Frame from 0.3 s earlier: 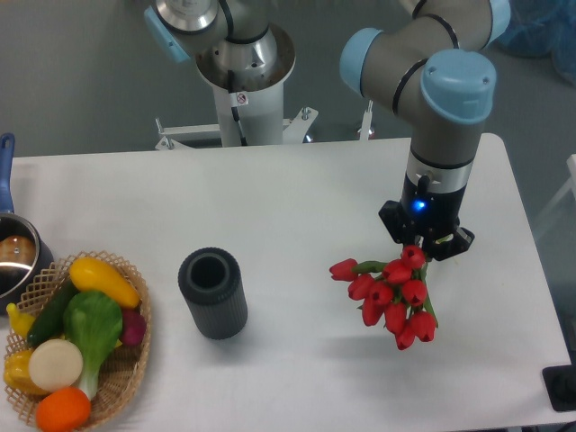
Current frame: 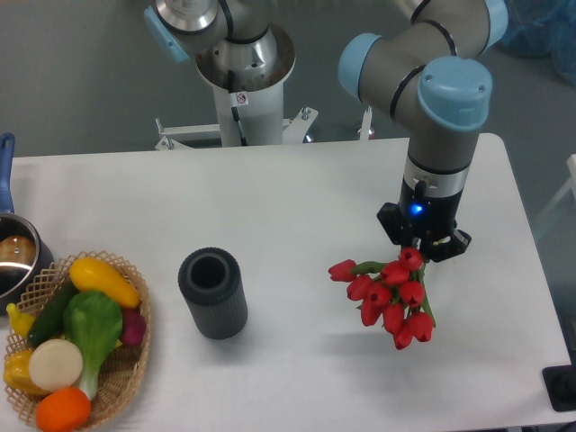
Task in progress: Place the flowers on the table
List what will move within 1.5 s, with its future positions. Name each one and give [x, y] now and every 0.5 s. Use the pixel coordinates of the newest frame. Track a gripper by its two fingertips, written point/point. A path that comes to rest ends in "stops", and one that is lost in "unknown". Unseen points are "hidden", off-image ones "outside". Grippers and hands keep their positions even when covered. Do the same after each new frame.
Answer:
red tulip bouquet: [395, 293] [383, 295] [372, 293] [365, 296]
robot gripper: [411, 258]/[421, 263] [401, 262]/[411, 266] [390, 264]/[400, 268] [371, 264]/[394, 275]

